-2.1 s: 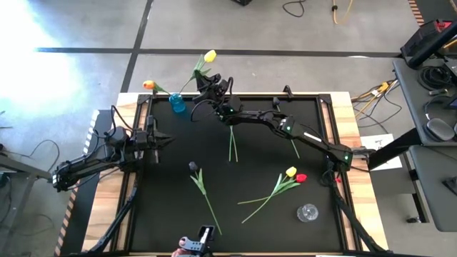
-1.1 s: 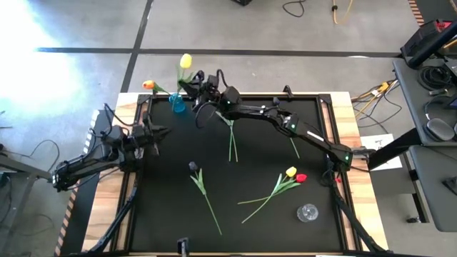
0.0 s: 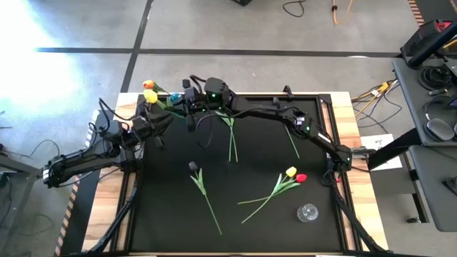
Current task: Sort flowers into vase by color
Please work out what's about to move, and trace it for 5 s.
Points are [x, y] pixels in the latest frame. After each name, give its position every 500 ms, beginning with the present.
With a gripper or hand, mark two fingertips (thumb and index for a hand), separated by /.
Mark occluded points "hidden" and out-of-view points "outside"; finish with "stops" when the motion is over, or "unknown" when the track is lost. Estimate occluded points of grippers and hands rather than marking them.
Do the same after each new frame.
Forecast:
yellow tulip: [166, 106] [166, 107] [169, 106] [168, 107] [168, 108] [172, 108] [170, 99] [178, 89] [183, 86] [181, 84] [177, 81]
left gripper: [170, 112]/[174, 118] [171, 111]/[176, 119] [171, 111]/[176, 119] [171, 110]/[176, 118] [171, 110]/[175, 117] [174, 108]/[176, 111] [175, 101]/[176, 103] [179, 89]/[181, 91] [182, 86]/[184, 87] [179, 84]/[181, 86] [176, 82]/[178, 83]
right gripper: [166, 109]/[166, 107] [166, 110]/[167, 108] [167, 109]/[168, 106] [167, 110]/[167, 108] [167, 111]/[168, 108] [174, 110]/[174, 103] [193, 102]/[193, 96] [222, 109]/[224, 105] [250, 111]/[251, 109] stops
hand on the left: outside outside outside outside [45, 104]/[52, 113] [34, 44]/[42, 51] outside outside outside outside outside

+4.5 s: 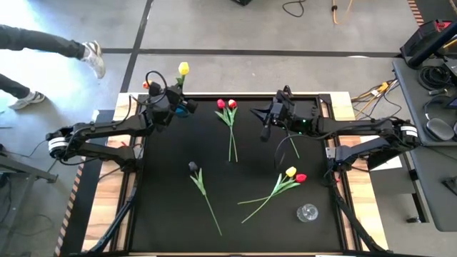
yellow tulip: [181, 84] [177, 81] [174, 78] [173, 77] [176, 80] [181, 87] [184, 92] stops
left gripper: [179, 84]/[181, 86] [176, 82]/[178, 83] [174, 79]/[176, 81] [172, 79]/[175, 80] [173, 82]/[176, 83] [174, 84]/[181, 89] [174, 94]/[186, 101] [179, 116]/[189, 124] [193, 141]/[193, 149] stops
right gripper: [249, 110]/[250, 109] [249, 110]/[250, 109] [249, 110]/[249, 109] [248, 110]/[249, 109] [248, 110]/[249, 109] [248, 110]/[249, 109] [249, 112]/[250, 111] [249, 119]/[249, 116] [239, 133]/[240, 128] [231, 128]/[235, 122] [228, 121]/[234, 118]

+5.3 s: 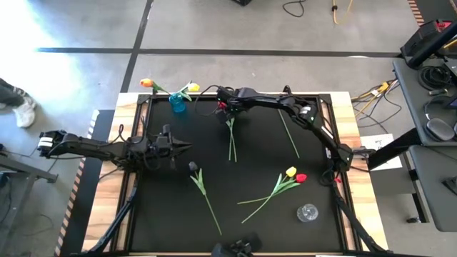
orange tulip: [231, 125] [243, 117] [255, 113] [264, 111] [264, 111] stops
left gripper: [193, 144]/[193, 146] [181, 134]/[182, 136] [171, 120]/[172, 122] [162, 108]/[164, 110] [154, 102]/[161, 105] [149, 99]/[160, 103] [148, 97]/[160, 100] [149, 96]/[162, 99] [153, 95]/[167, 101] [157, 96]/[172, 104] [162, 100]/[176, 107]
right gripper: [229, 117]/[233, 116] [233, 108]/[236, 106] [247, 102]/[249, 101] [257, 100]/[260, 99] [258, 101]/[260, 100] [257, 101]/[259, 100] stops

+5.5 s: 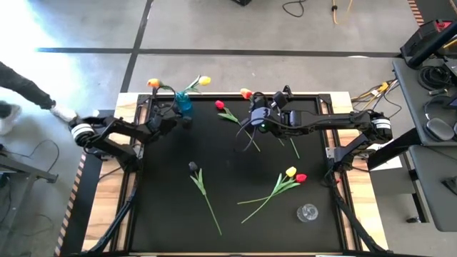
orange tulip: [262, 116] [242, 123] [228, 124] [211, 116] [193, 101] [184, 87] [181, 81] stops
left gripper: [166, 103]/[180, 110] [186, 126]/[188, 128] [191, 132]/[191, 133] [184, 132]/[184, 133] [174, 127]/[174, 128] [171, 125]/[172, 126] stops
right gripper: [254, 104]/[256, 103] [236, 113]/[239, 111] [216, 116]/[217, 114] [198, 108]/[199, 106] [185, 93]/[186, 91] [181, 79]/[183, 76] [180, 73]/[181, 71] [179, 73]/[181, 71] [179, 75]/[183, 70] stops
hand on the right: outside outside outside outside outside [174, 248]/[190, 245] [174, 245]/[190, 243] [176, 240]/[192, 241] [180, 234]/[195, 243] [183, 231]/[197, 244] [183, 235]/[197, 245]

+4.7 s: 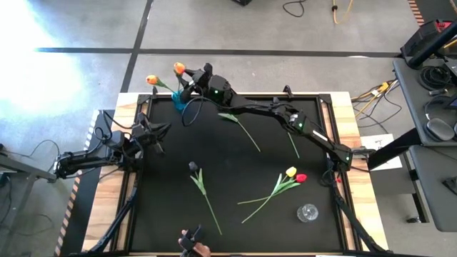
right gripper: [179, 79]/[185, 70] [181, 76]/[186, 71] [181, 74]/[184, 71] [181, 75]/[185, 72] [181, 79]/[186, 75] [180, 80]/[185, 74] [180, 81]/[184, 73] [181, 85]/[186, 76] [196, 92]/[201, 83] [215, 127]/[218, 119] [255, 164]/[262, 157]
hand on the right: [184, 231]/[197, 244] [182, 238]/[196, 246] [181, 239]/[196, 246] [180, 240]/[195, 246] [182, 240]/[196, 245] [183, 240]/[197, 246] [184, 239]/[197, 247] [185, 248]/[200, 253] outside outside outside

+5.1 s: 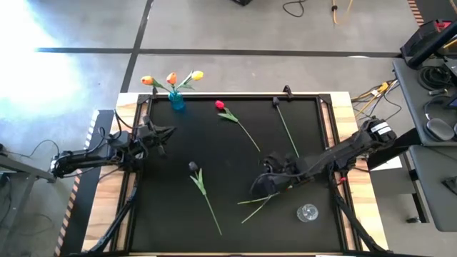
yellow tulip: [273, 192] [273, 192] [272, 191] [271, 191] [271, 191] [271, 191] [270, 191] [266, 190] [249, 180] [233, 170] [223, 163]
left gripper: [176, 127]/[176, 128] [178, 128]/[178, 130] [179, 128]/[179, 130] [179, 129]/[179, 130] [180, 130]/[180, 131] [182, 131]/[182, 132] [184, 132]/[184, 133] [186, 133]/[186, 135] [198, 139]/[196, 144] [209, 145]/[207, 153] [216, 148]/[213, 158]
right gripper: [263, 171]/[271, 165] [270, 179]/[279, 177] [272, 180]/[282, 179] [274, 180]/[283, 179] [274, 180]/[283, 182] [275, 179]/[283, 184] [276, 181]/[281, 184] [272, 179]/[274, 181] [255, 173]/[257, 173] [239, 166]/[240, 165] [228, 162]/[229, 160]

